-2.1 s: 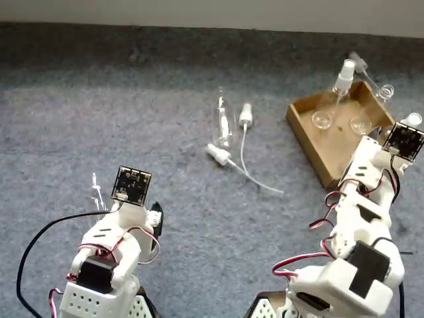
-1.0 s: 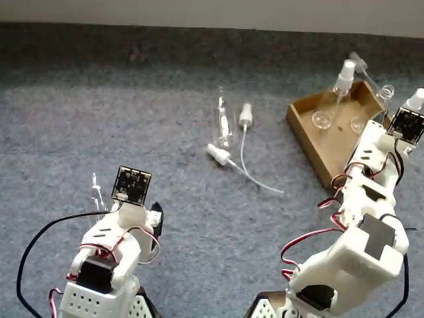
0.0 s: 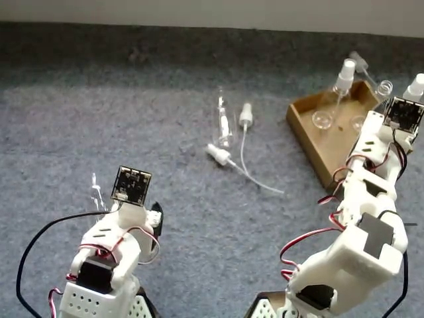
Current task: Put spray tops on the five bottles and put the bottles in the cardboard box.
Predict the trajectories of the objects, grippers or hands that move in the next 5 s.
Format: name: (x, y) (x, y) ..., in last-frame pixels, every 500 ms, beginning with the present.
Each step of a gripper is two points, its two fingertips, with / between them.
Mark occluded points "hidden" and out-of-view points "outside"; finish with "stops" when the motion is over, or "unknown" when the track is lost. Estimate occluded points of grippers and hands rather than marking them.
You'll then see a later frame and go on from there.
clear bottle with white spray top: (399, 112) (397, 112) (395, 113) (392, 116) (390, 119) (386, 124) (383, 129) stops
left gripper: (150, 203)/(157, 202) (150, 203)/(157, 202) (150, 203)/(157, 202) (150, 203)/(157, 202) (150, 203)/(157, 202) (150, 203)/(157, 202) (151, 202)/(158, 201) (152, 200)/(159, 200) (152, 199)/(159, 199) (152, 199)/(159, 199) (142, 197)/(149, 196)
right gripper: (389, 99)/(419, 111) (387, 100)/(417, 110) (385, 102)/(415, 111) (382, 106)/(412, 114) (380, 108)/(410, 117) (370, 121)/(403, 130) (358, 137)/(394, 146) (358, 137)/(394, 146) (358, 138)/(395, 148) (362, 138)/(399, 151) (362, 144)/(401, 158)

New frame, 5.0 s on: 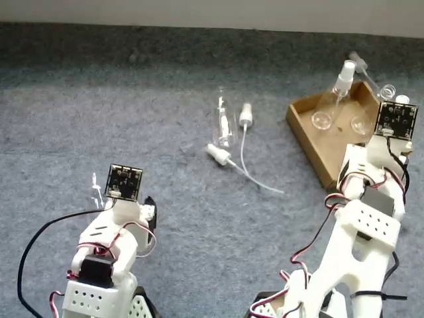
clear plastic bottle: (224, 121) (224, 121) (224, 121) hidden hidden hidden (221, 95) (231, 109) (246, 134) (256, 162) (257, 195)
left gripper: (142, 197)/(149, 196) (127, 196)/(134, 195) (118, 197)/(126, 195) (120, 198)/(127, 197) (121, 199)/(128, 198) stops
right gripper: (362, 144)/(401, 158) (317, 139)/(353, 142) (279, 134)/(313, 130) (253, 129)/(284, 124) (228, 124)/(255, 119) (211, 115)/(236, 110) (210, 100)/(234, 95) (218, 109)/(243, 103) (232, 133)/(259, 127) (242, 161)/(269, 154) (244, 197)/(269, 188)

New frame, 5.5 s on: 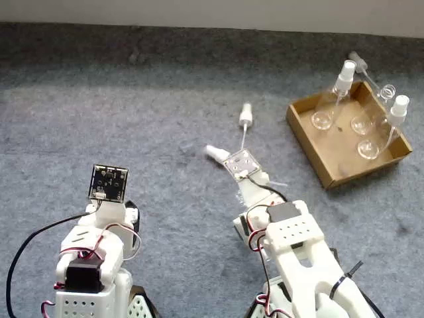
clear plastic bottle: (257, 227) hidden hidden hidden hidden (266, 253) (266, 253) (266, 251) (266, 252) (269, 238) (272, 218)
left gripper: (123, 201)/(130, 200) (123, 201)/(130, 200) (123, 201)/(130, 200) (123, 201)/(130, 200) (123, 201)/(130, 200) (123, 201)/(130, 200) (123, 201)/(130, 200) (123, 202)/(131, 201) (124, 202)/(131, 201) (132, 203)/(139, 203) (134, 192)/(141, 192)
right gripper: (245, 230)/(268, 219) (249, 237)/(272, 226) (251, 241)/(274, 230) (251, 240)/(274, 228) (250, 239)/(274, 227) (252, 247)/(275, 235) (253, 250)/(276, 239) (252, 246)/(275, 235) (253, 249)/(275, 237) (255, 235)/(280, 224) (254, 206)/(284, 199)

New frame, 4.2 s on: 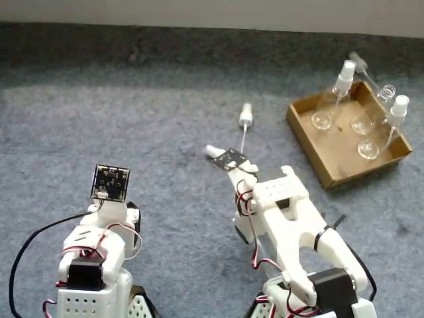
clear plastic bottle: (266, 252) (272, 225) (271, 213) (271, 208) (271, 206) (274, 207) stops
white spray top with tube: (229, 162) (229, 162) (229, 162) (229, 162) (229, 162) (229, 162) (228, 164) (224, 170) (221, 176) (218, 179) (186, 161)
left gripper: (124, 202)/(131, 201) (138, 204)/(146, 204) (135, 186)/(143, 185) (156, 183)/(164, 185) (173, 175)/(184, 177) (186, 157)/(205, 155) (201, 150)/(221, 143) (202, 154)/(216, 148) (203, 158)/(211, 152) (202, 160)/(210, 155) (171, 140)/(180, 136)
right gripper: (253, 250)/(276, 238) (256, 222)/(284, 211) (253, 195)/(284, 190) (250, 183)/(283, 179) (250, 181)/(284, 176) (255, 183)/(288, 179) stops

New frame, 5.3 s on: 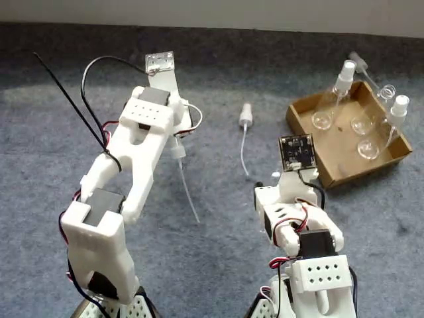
clear plastic bottle: (275, 207) (274, 209) (274, 209) (269, 208) (258, 206) (245, 201) (231, 194) (217, 188) (213, 184) stops
white spray top with tube: (180, 162) (172, 164) (167, 165) (167, 161) (172, 154) (174, 141) (174, 125) (174, 109) (179, 86) (185, 70) (194, 81)
left gripper: (171, 139)/(181, 137) (164, 141)/(174, 140) (160, 143)/(171, 142) (162, 141)/(173, 140) (167, 130)/(179, 130) (168, 115)/(182, 116) (165, 97)/(183, 99) (163, 79)/(183, 82) (167, 56)/(188, 59) (173, 40)/(195, 42) (182, 52)/(204, 56)
right gripper: (258, 182)/(291, 179) (258, 184)/(290, 181) (257, 185)/(290, 182) (252, 185)/(285, 180) (241, 185)/(273, 175) (228, 185)/(259, 172) (215, 185)/(243, 169) (201, 185)/(226, 166) (196, 182)/(222, 161) (195, 178)/(221, 157) (196, 178)/(222, 156)

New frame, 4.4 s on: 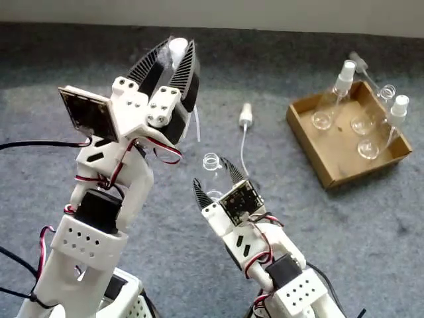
clear plastic bottle: (213, 182) (213, 181) (214, 180) (215, 180) (215, 180) (215, 184) (216, 186) (216, 187) (220, 186) stops
white spray top with tube: (184, 68) (192, 79) (201, 90) (210, 101) (213, 117) (216, 139) (216, 154) (215, 160) (218, 164) stops
left gripper: (171, 37)/(193, 40) (180, 50)/(202, 53) (190, 62)/(212, 67) (199, 75)/(221, 80) (204, 92)/(225, 97) (210, 117)/(230, 123) (211, 134)/(230, 141) (209, 140)/(227, 148) (213, 145)/(229, 153) stops
right gripper: (195, 178)/(221, 157) (195, 178)/(222, 156) (196, 177)/(223, 155) (197, 177)/(225, 154) (197, 177)/(224, 154) (200, 182)/(227, 160) (202, 185)/(229, 163) (202, 185)/(229, 163) (207, 182)/(233, 160) stops

